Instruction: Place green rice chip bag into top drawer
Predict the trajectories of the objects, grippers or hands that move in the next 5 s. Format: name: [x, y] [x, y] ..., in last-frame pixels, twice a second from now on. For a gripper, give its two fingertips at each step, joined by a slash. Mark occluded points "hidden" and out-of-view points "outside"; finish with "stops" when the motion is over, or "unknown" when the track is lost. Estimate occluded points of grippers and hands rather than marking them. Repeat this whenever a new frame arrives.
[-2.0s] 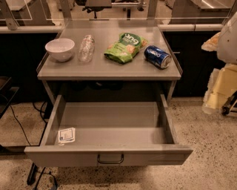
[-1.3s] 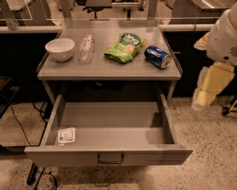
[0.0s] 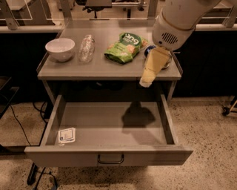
robot gripper with yellow fingers: [144, 85]/[156, 36] [132, 73]/[143, 32] [127, 69]/[140, 30] [116, 60]/[129, 28] [111, 55]/[124, 27] [108, 53]/[121, 27] [104, 50]/[117, 26] [106, 51]/[118, 29] [110, 53]/[122, 31] [118, 55]/[129, 34] [119, 54]/[130, 34]

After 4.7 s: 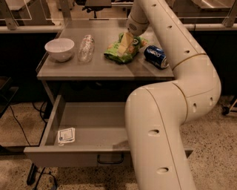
green rice chip bag: [125, 48] [125, 48] [125, 48] [125, 48] [125, 49] [124, 49] [124, 49] [124, 49] [123, 45] [123, 40] [122, 36]
robot gripper with yellow fingers: [120, 55]/[130, 35] [118, 54]/[129, 34] [115, 54]/[127, 34] [112, 55]/[124, 35] [112, 57]/[123, 37] [112, 57]/[122, 40] [113, 56]/[121, 43] [113, 56]/[119, 45] [114, 53]/[119, 43] [114, 48]/[119, 40] [114, 43]/[119, 36]

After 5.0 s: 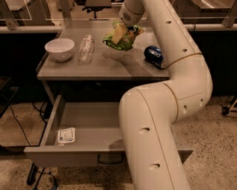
green rice chip bag: [122, 36] [126, 35] [129, 35] [130, 37] [132, 40] [133, 41] [135, 38] [136, 37] [134, 42] [132, 46] [130, 49]
blue Pepsi can: [158, 57] [158, 57] [158, 57] [159, 58] [161, 58] [162, 60] [163, 62] [163, 64] [163, 64] [163, 64] [161, 64]
robot gripper with yellow fingers: [114, 43]/[119, 36] [118, 42]/[122, 35] [121, 40]/[126, 34] [123, 38]/[127, 33] [125, 35]/[128, 32] [127, 33]/[130, 30] [129, 29]/[133, 26] [131, 28]/[134, 25] [129, 32]/[133, 30] [127, 36]/[131, 33] [125, 37]/[129, 35]

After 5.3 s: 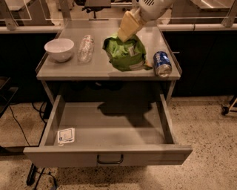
green rice chip bag: [126, 53] [125, 59] [126, 67] [127, 74] [125, 79] [122, 84] [121, 86] [113, 98] [114, 99] [116, 103] [117, 106]
robot gripper with yellow fingers: [121, 41]/[125, 38] [121, 47]/[125, 45] [121, 55]/[125, 53] [121, 63]/[125, 60] [118, 68]/[122, 66] [115, 74]/[119, 72] [114, 76]/[118, 73] [105, 90]/[110, 87] [105, 91]/[109, 88] [107, 95]/[111, 93] [108, 98]/[112, 96]

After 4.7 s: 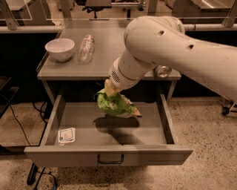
green rice chip bag: [117, 105] [116, 107] [116, 109] [116, 110] [116, 111] [116, 115] [116, 119] [117, 119] [117, 115] [122, 112] [124, 113]
robot gripper with yellow fingers: [108, 96]/[112, 94] [108, 99]/[112, 97] [107, 101]/[111, 99] [107, 102]/[111, 100] [107, 104]/[111, 102] [106, 107]/[111, 105] [106, 111]/[110, 109] [106, 111]/[110, 109] [106, 107]/[110, 106] [111, 103]/[115, 102] [113, 104]/[118, 103]

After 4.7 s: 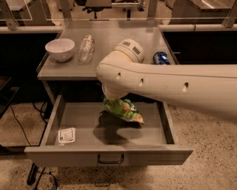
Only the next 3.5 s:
green rice chip bag: [123, 110] [124, 114] [126, 117] [126, 121] [125, 125] [123, 128] [122, 130] [121, 131]
robot gripper with yellow fingers: [112, 101]/[117, 100] [114, 105]/[118, 104] [115, 109]/[119, 107] [115, 113]/[120, 112] [113, 119]/[117, 118] [109, 121]/[119, 119] [106, 123]/[121, 120] [104, 124]/[123, 121]

